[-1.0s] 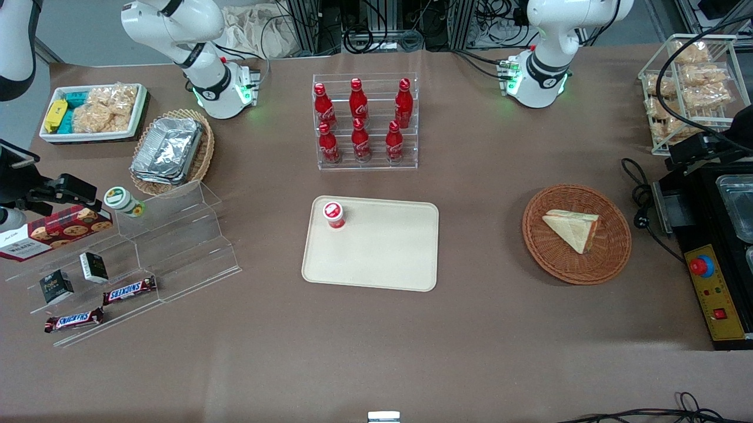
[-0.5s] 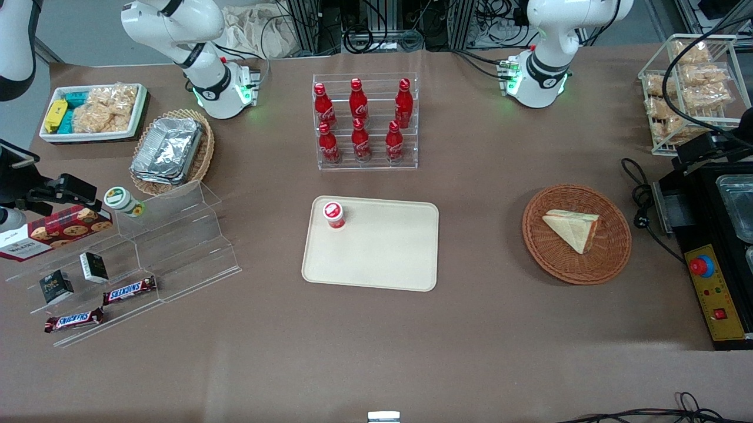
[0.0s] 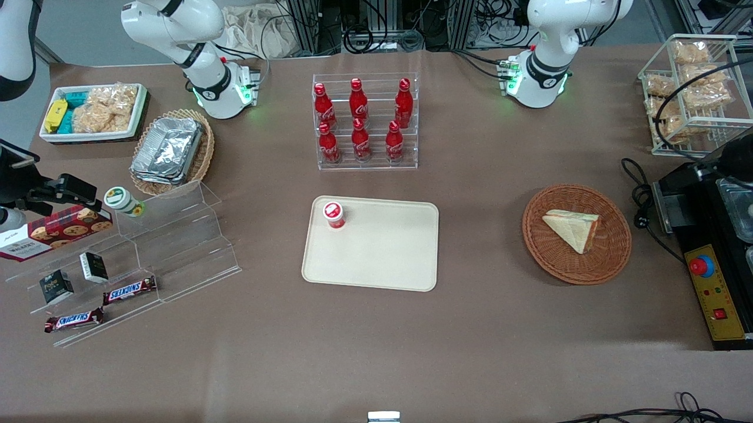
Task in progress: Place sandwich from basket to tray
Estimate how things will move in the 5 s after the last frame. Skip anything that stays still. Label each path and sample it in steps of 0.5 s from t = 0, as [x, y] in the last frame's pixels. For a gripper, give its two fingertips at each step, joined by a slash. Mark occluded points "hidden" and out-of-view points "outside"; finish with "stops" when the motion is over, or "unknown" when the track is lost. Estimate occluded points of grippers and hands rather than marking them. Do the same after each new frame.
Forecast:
triangular wrapped sandwich: [572, 228] [572, 228] [572, 228] [573, 229] [575, 231] [586, 216] [602, 192] hidden hidden hidden hidden
gripper: [664, 194]/[704, 182] [625, 222]/[655, 205] [591, 239]/[616, 223] [579, 242]/[601, 227] [575, 242]/[584, 235] [599, 232]/[605, 228] [601, 182]/[608, 180] [495, 145]/[503, 144] [447, 197]/[453, 196] [418, 226]/[424, 226] [422, 247]/[429, 246]

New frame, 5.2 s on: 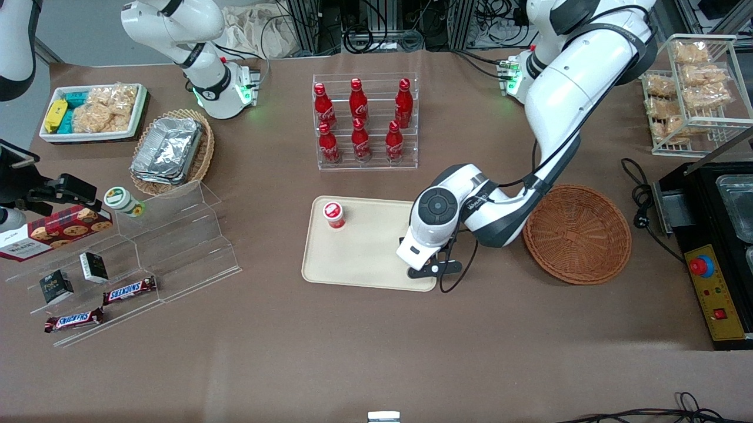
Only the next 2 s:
gripper: [417, 252]/[433, 250] [420, 250]/[455, 240] [494, 230]/[532, 211] [571, 214]/[614, 199] [640, 181]/[687, 173]

